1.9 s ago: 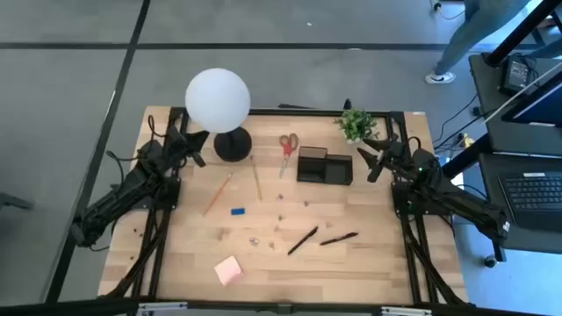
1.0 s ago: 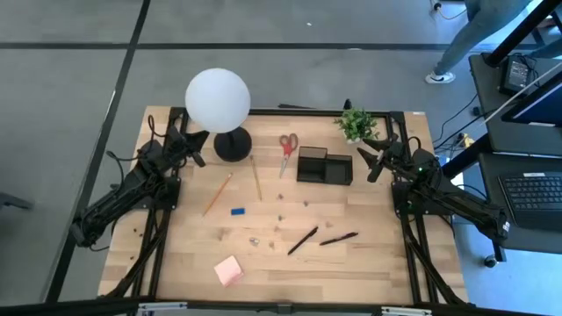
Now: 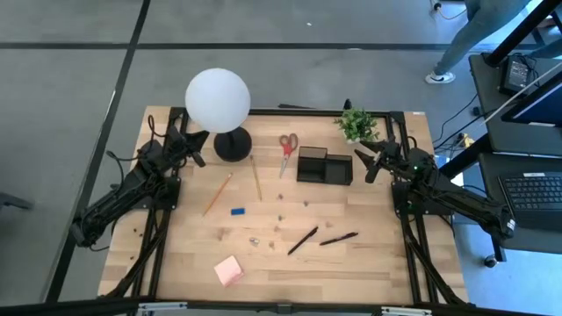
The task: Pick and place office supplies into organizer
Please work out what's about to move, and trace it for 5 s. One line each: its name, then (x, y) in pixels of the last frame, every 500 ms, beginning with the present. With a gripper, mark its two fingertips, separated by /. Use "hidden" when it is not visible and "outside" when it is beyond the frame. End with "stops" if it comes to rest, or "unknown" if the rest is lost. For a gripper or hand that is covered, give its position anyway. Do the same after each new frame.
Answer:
robot's right gripper: (355, 150)/(360, 142) (355, 149)/(360, 141) (360, 142)/(363, 136) (365, 145)/(366, 133) (357, 140)/(362, 124) (325, 157)/(326, 138) (340, 205)/(339, 188) (347, 227)/(344, 211) (347, 232)/(345, 216) (349, 243)/(346, 228) (350, 243)/(347, 229)

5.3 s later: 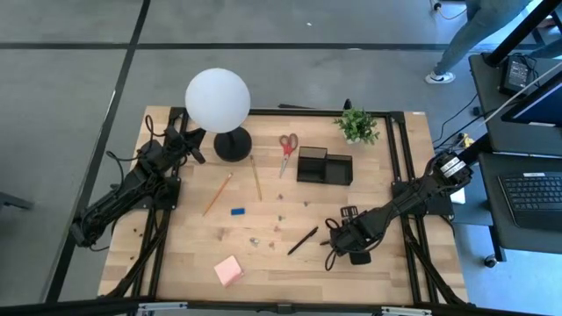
black pen with reddish band: (339, 239) (339, 238) (339, 237) (336, 227) (333, 217) (331, 197) (330, 162) (328, 146) (325, 144) (322, 146) (318, 150)
robot's right gripper: (350, 244)/(348, 234) (349, 240)/(348, 237) (348, 239)/(348, 237) (349, 237)/(349, 235) (341, 209)/(341, 206) (329, 150)/(329, 147) (339, 115)/(338, 113) (336, 127)/(334, 126) (330, 134)/(328, 133) (328, 141)/(326, 140) (326, 142)/(324, 141)

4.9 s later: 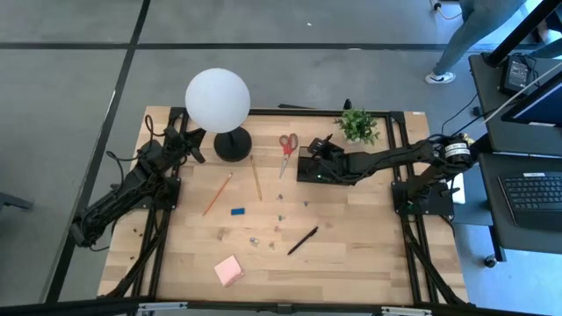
black pen with reddish band: (320, 148) (313, 159) hidden hidden hidden (314, 158) stops
robot's right gripper: (326, 142)/(324, 141) (326, 143)/(323, 141) (323, 140)/(318, 136) (302, 143)/(300, 136) (302, 201)/(298, 193) (309, 214)/(305, 207) (308, 222)/(303, 213) (310, 230)/(303, 218) (311, 233)/(302, 217) (312, 236)/(302, 220) (315, 240)/(304, 226)

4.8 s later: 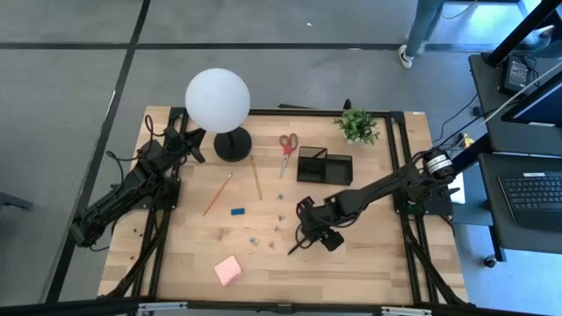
black pen: (303, 241) (303, 241) (303, 241) (302, 237) (299, 219) (298, 195) hidden hidden hidden hidden hidden
robot's right gripper: (313, 238)/(303, 224) (315, 240)/(306, 229) (314, 238)/(311, 234) (313, 237)/(311, 235) (309, 217)/(307, 214) (316, 171)/(315, 169) (332, 146)/(330, 144) (336, 143)/(335, 141) (320, 148)/(319, 146) stops

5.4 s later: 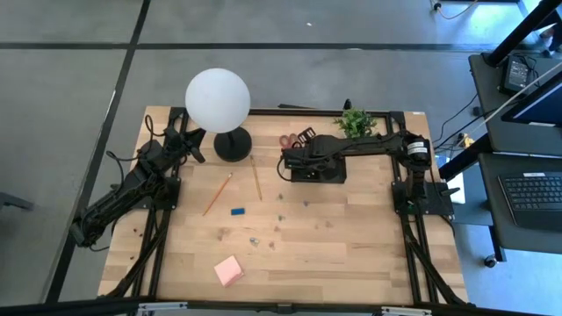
robot's right gripper: (321, 152)/(317, 147) (315, 143)/(313, 137) (273, 171)/(271, 163) (269, 199)/(266, 193) (294, 205)/(292, 199) (308, 205)/(305, 199) (305, 206)/(303, 200) (307, 207)/(305, 202) stops

